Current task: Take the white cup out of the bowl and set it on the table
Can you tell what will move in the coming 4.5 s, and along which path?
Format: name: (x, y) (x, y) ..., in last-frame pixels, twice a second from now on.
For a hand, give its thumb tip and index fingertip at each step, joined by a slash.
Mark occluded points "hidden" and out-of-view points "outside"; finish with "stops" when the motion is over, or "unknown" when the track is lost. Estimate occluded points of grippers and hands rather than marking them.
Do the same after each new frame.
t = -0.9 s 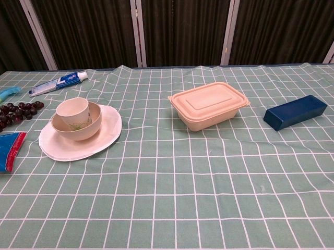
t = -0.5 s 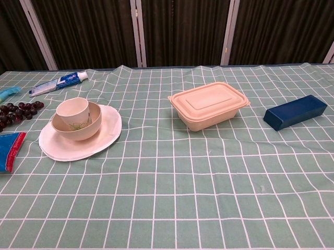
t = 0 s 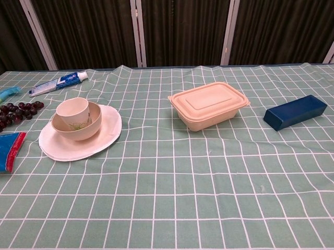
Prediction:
white paper cup: (75, 115) (75, 115) (75, 115) (76, 114) (75, 110) (83, 99) (89, 142) (86, 186) (84, 190) (84, 189)
left robot hand: outside (34, 112)/(38, 94) (49, 115)/(51, 101) (65, 119)/(65, 111) (67, 119)/(66, 114) (69, 113)/(68, 110) (68, 157)/(69, 154) (63, 196)/(66, 195) (58, 193)/(94, 158) outside

